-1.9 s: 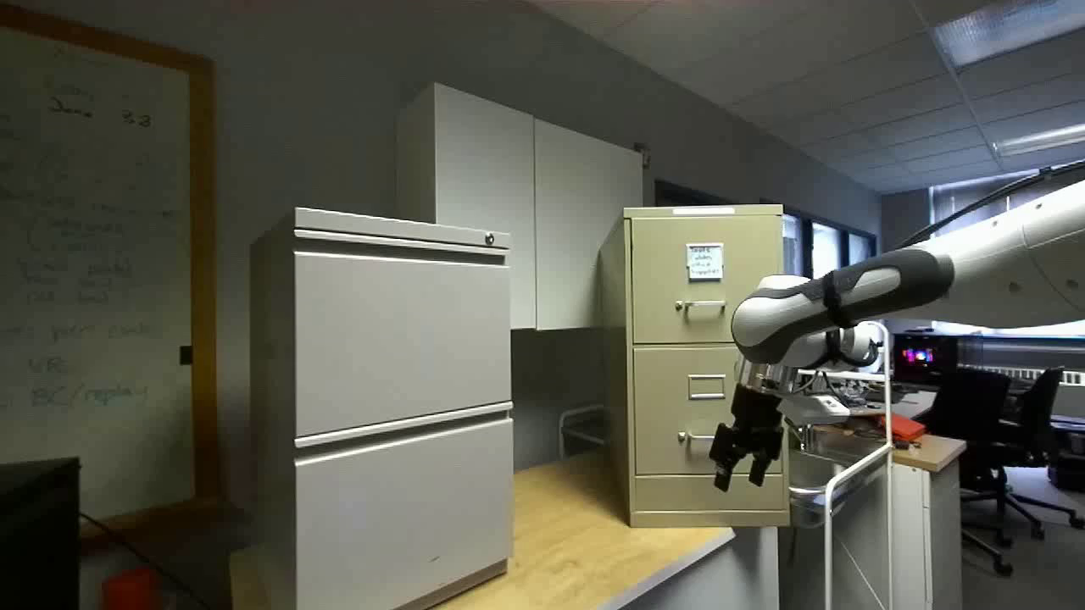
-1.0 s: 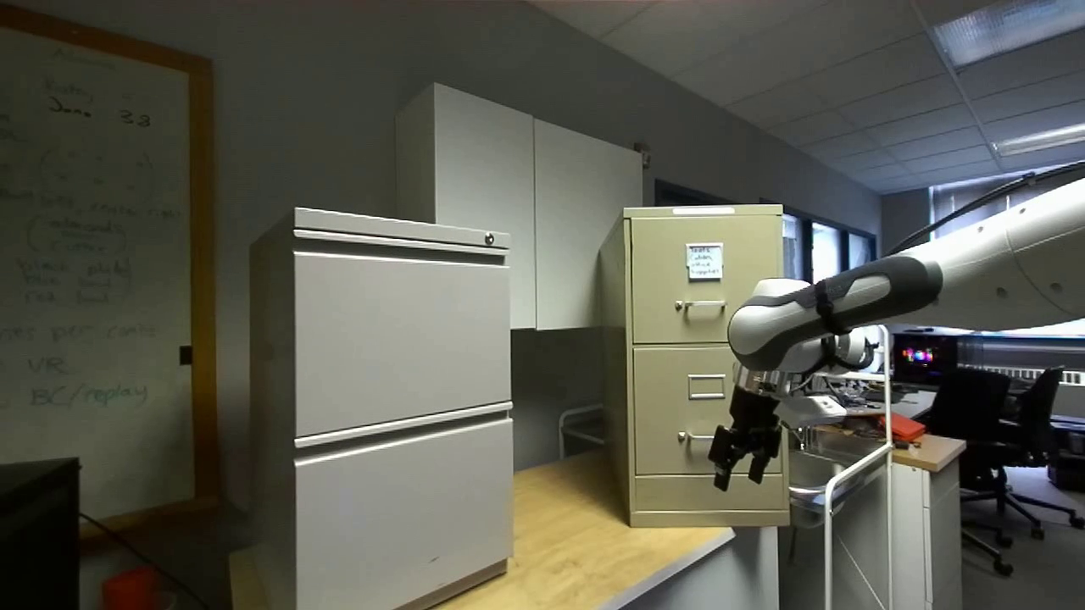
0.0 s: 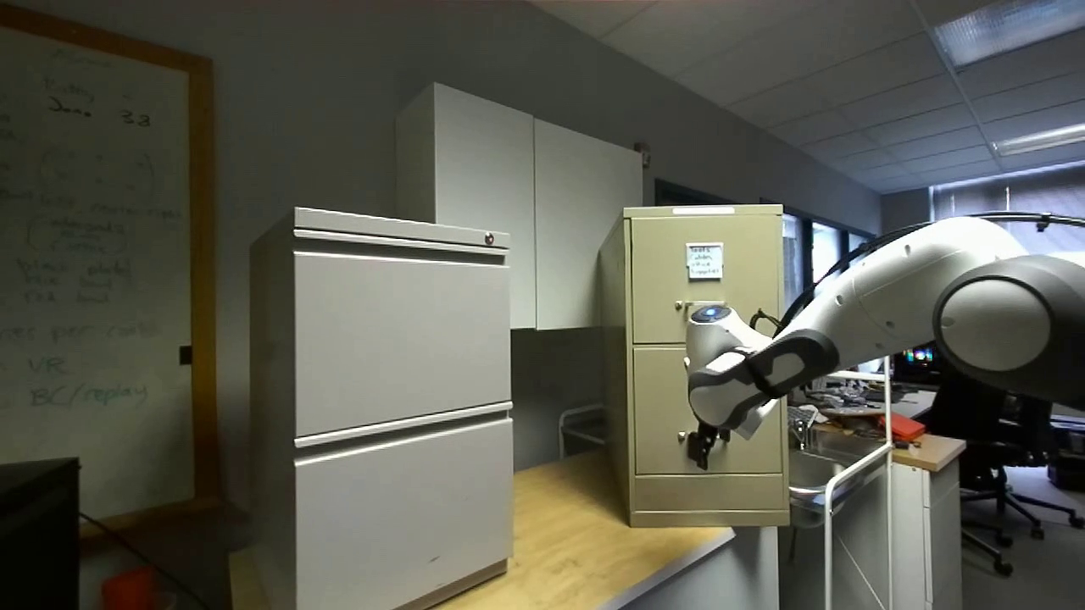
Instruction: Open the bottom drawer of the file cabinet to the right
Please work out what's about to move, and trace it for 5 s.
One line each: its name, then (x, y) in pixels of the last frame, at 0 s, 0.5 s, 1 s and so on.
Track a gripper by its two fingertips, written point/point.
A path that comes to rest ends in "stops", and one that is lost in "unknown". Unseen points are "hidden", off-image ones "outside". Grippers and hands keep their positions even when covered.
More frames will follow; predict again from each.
gripper: (726, 438)/(705, 464) (721, 435)/(702, 462) (718, 425)/(700, 452) (714, 425)/(699, 453) (706, 430)/(693, 459) (700, 439)/(687, 467) stops

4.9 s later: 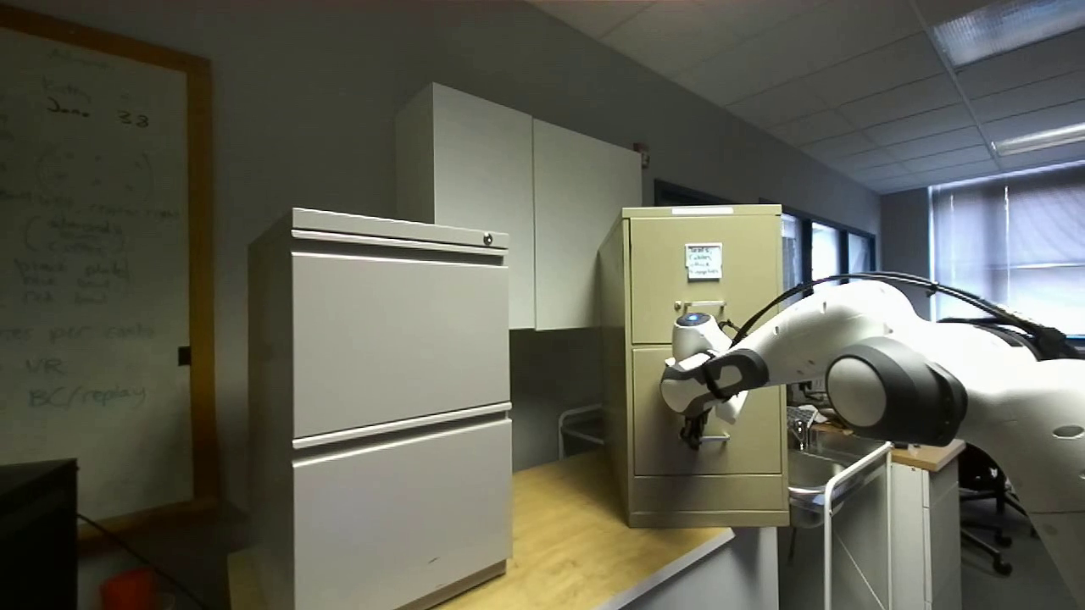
beige metal file drawer: (700, 408) (702, 410) (705, 414) (711, 418) (716, 423) (724, 430) (736, 441) (751, 453) (760, 461) (767, 466) (768, 468)
gripper: (698, 441)/(696, 446) (700, 443)/(697, 448) (705, 448)/(702, 453) (711, 455)/(709, 460) (718, 462)/(716, 468) (728, 472)/(727, 479) (743, 487)/(744, 495) (764, 506)/(767, 515) (788, 526)/(810, 563) (793, 529)/(826, 584) (790, 529)/(815, 587)

